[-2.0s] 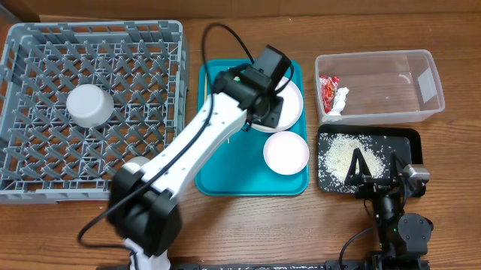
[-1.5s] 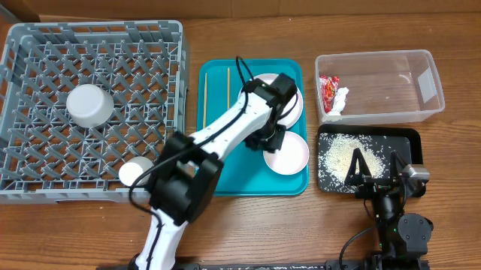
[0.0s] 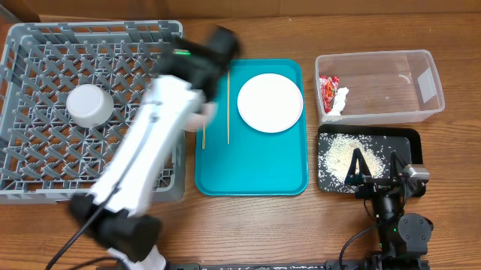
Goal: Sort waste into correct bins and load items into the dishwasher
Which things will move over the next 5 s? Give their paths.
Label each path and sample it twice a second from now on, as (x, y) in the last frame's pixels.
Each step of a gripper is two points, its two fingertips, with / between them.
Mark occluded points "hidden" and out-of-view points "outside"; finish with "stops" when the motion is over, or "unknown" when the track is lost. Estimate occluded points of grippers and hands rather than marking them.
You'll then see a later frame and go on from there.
small pink bowl: (195, 113) (79, 84) (103, 85) (113, 87) (117, 92) (113, 92) (126, 96) (139, 101) (144, 103) stops
robot's left gripper: (162, 102)/(163, 102) (59, 87)/(60, 87) (99, 82)/(100, 82) (103, 84)/(103, 84) (108, 89)/(108, 89) (102, 93)/(102, 93) (123, 91)/(131, 94) (126, 73)/(159, 79) (211, 100)/(241, 94) (223, 121)/(237, 118) (227, 130)/(227, 130)

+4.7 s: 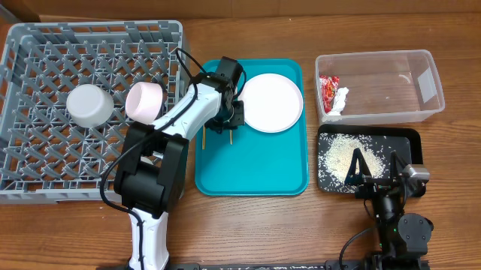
wooden chopstick: (231, 106) (223, 94) (172, 100) hidden hidden hidden hidden hidden hidden hidden hidden
wooden chopstick: (204, 111) (204, 111) (204, 111) (204, 111) (209, 111) (215, 111) (197, 102) (165, 107) hidden hidden hidden
pale pink plate: (270, 103) (270, 103) (270, 103) (270, 103) (270, 103) (270, 103) (270, 103) (270, 103) (270, 103) (269, 107) (246, 114)
robot's left gripper: (228, 125)/(232, 124) (226, 116)/(226, 116) (159, 110)/(160, 109) (143, 110)/(154, 109) (204, 118)/(218, 117) (213, 123)/(216, 123) (184, 101)/(185, 101) (158, 117)/(172, 116) (213, 93)/(236, 94) (241, 119)/(248, 118) (228, 114)/(228, 114)

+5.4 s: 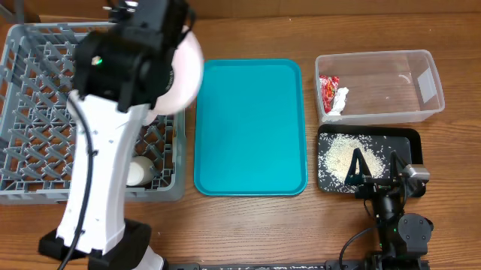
pale pink plate: (170, 70) (36, 84) (62, 81) (59, 84) (56, 86) (57, 89) (87, 103) (92, 109) (101, 116) stops
robot's left gripper: (119, 68)/(119, 68) (17, 94)/(18, 94) (49, 86)/(49, 86) (53, 73)/(53, 73) (56, 91)/(57, 92) (35, 91)/(35, 91) (60, 90)/(60, 90) (41, 85)/(74, 89) (48, 86)/(101, 82) (106, 112)/(158, 118) (91, 141)/(148, 149)

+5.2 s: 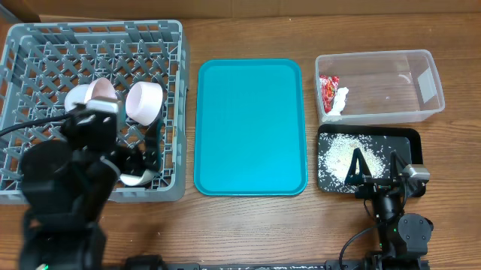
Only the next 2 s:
pale pink plate: (101, 116) (101, 116) (101, 116) (101, 116) (95, 125)
robot's left gripper: (107, 110)/(159, 120) (136, 149)/(183, 164) (149, 150)/(190, 164) (152, 153)/(191, 167) (152, 153)/(191, 167)

